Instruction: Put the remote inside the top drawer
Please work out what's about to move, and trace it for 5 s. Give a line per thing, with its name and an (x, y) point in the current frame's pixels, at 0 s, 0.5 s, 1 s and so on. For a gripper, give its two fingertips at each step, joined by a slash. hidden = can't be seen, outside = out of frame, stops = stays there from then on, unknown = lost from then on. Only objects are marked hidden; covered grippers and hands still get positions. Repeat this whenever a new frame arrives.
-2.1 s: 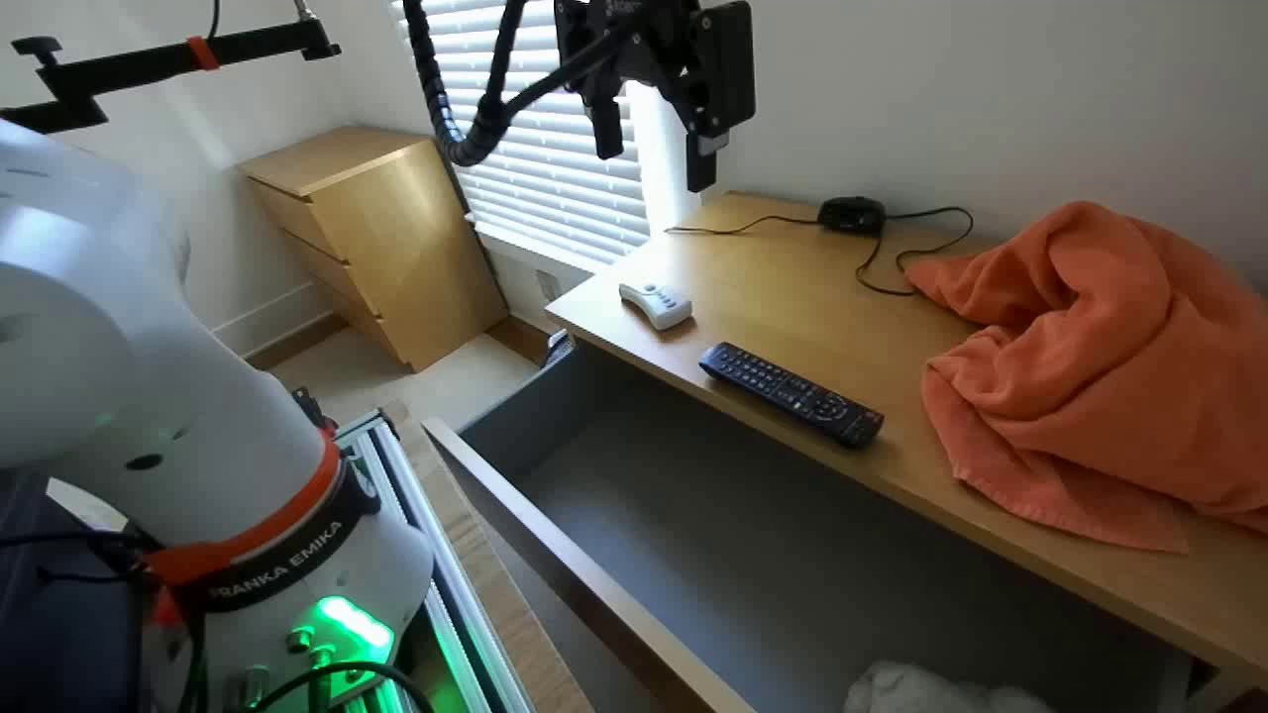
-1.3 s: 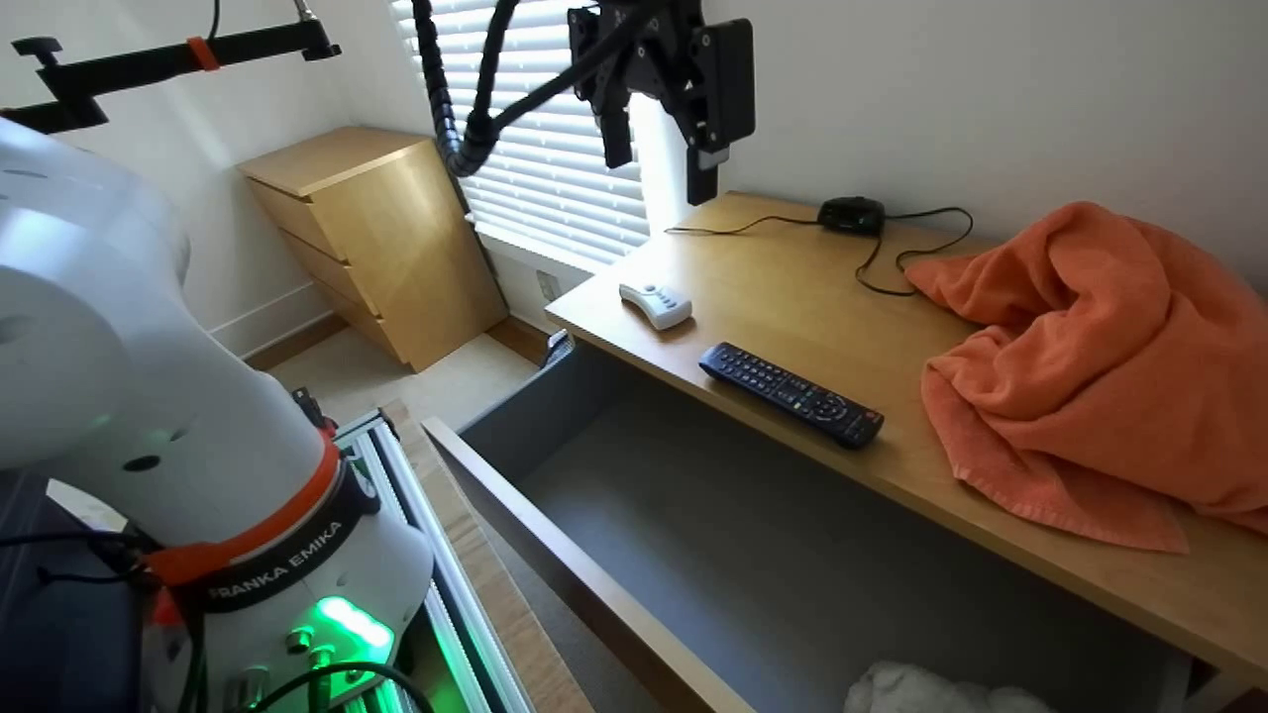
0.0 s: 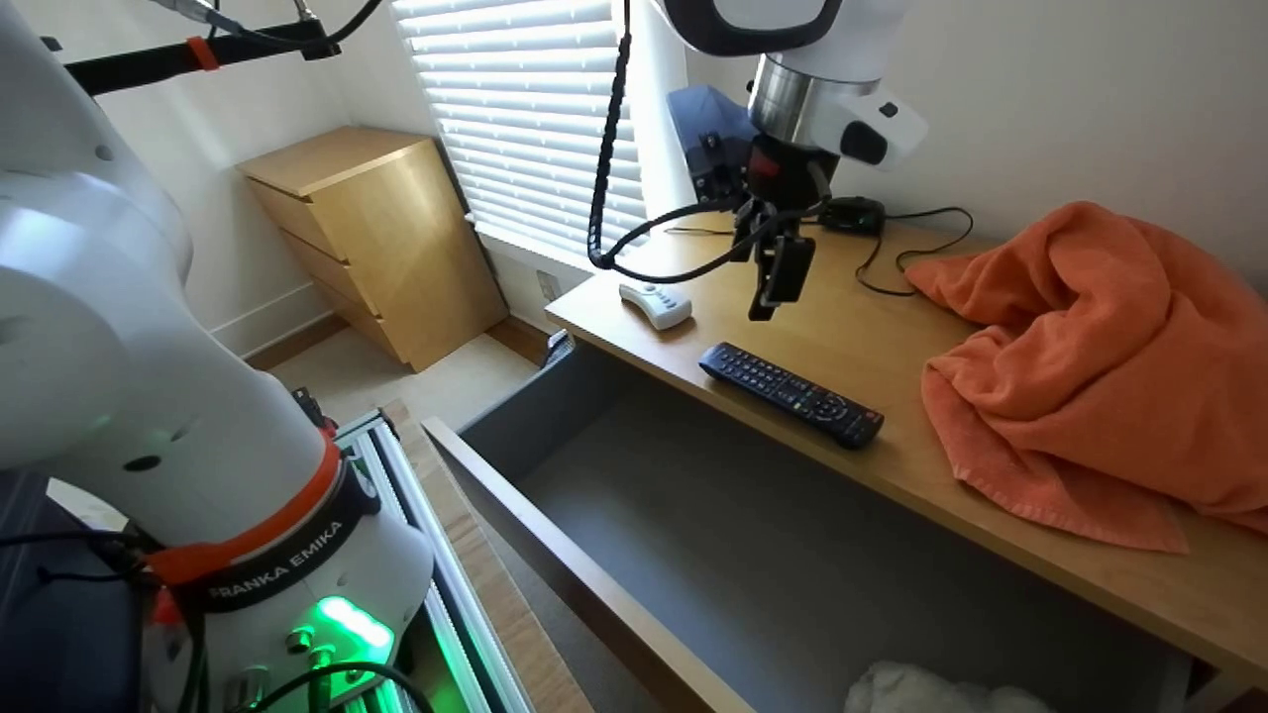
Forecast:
gripper: (760, 318)/(739, 265) (733, 377)/(728, 324) (735, 378)/(736, 323) (735, 376)/(737, 320) (752, 377)/(756, 322) (778, 393)/(787, 337) (766, 399)/(784, 344) (764, 409)/(781, 361) (776, 402)/(789, 370) (774, 416)/(796, 363) (774, 414)/(788, 382)

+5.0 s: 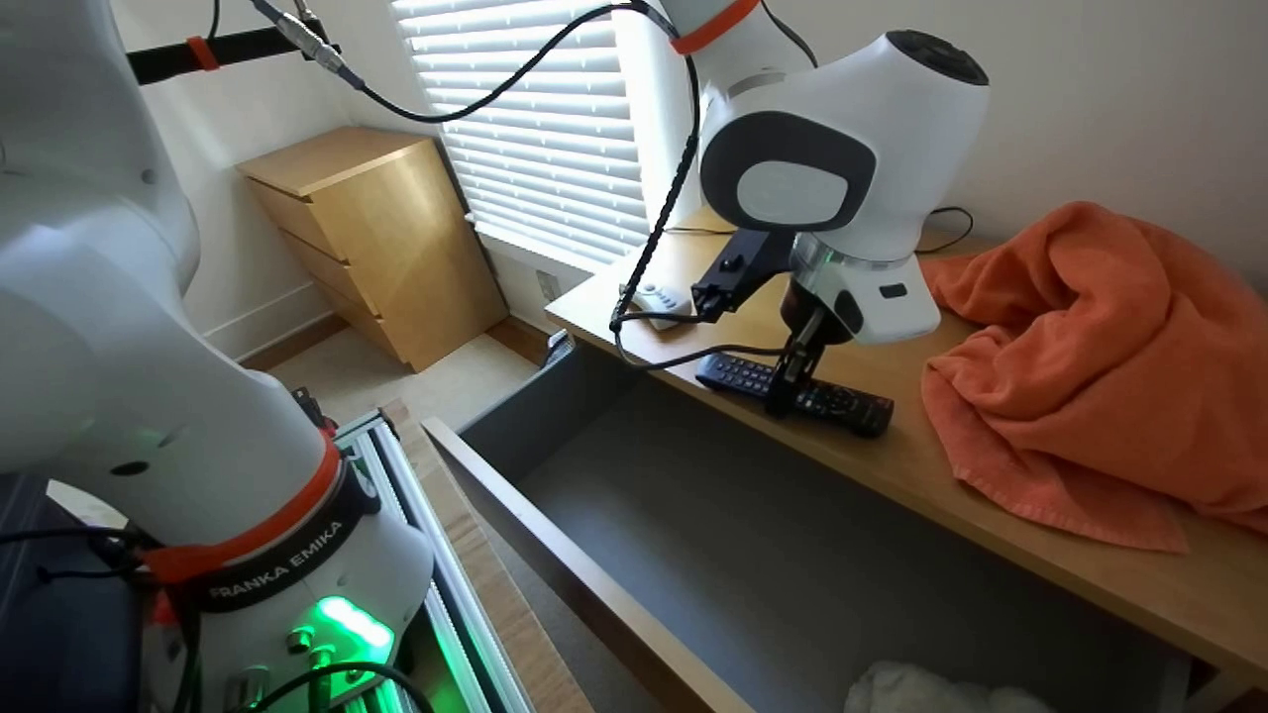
black remote control: (795, 394) (791, 388) (804, 360) (790, 375) (778, 391) (762, 420) (736, 481) (722, 526) (731, 541) (730, 562) (737, 588)
gripper: (774, 414)/(788, 382) (770, 407)/(786, 377) (783, 381)/(799, 350) (759, 397)/(785, 370) (757, 401)/(783, 373) (720, 430)/(748, 404) (672, 481)/(703, 456) (694, 542)/(722, 510) (708, 558)/(733, 524) (707, 568)/(732, 535) (713, 600)/(736, 566)

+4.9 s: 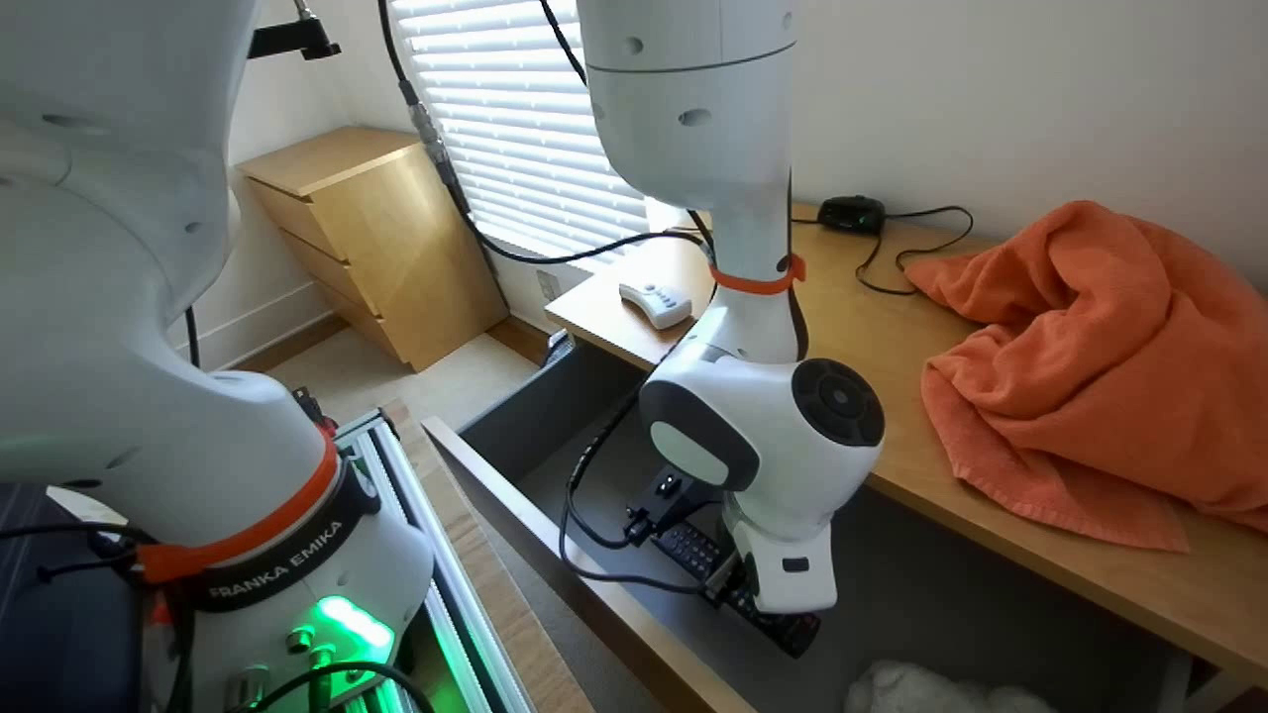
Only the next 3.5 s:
black remote control: (735, 586) (748, 601) (757, 606) stops
gripper: (710, 597)/(734, 563) (727, 614)/(749, 581) (734, 620)/(755, 587) (730, 624)/(762, 573) (708, 610)/(749, 555) (694, 591)/(743, 536) (688, 567)/(743, 513) (688, 547)/(742, 493)

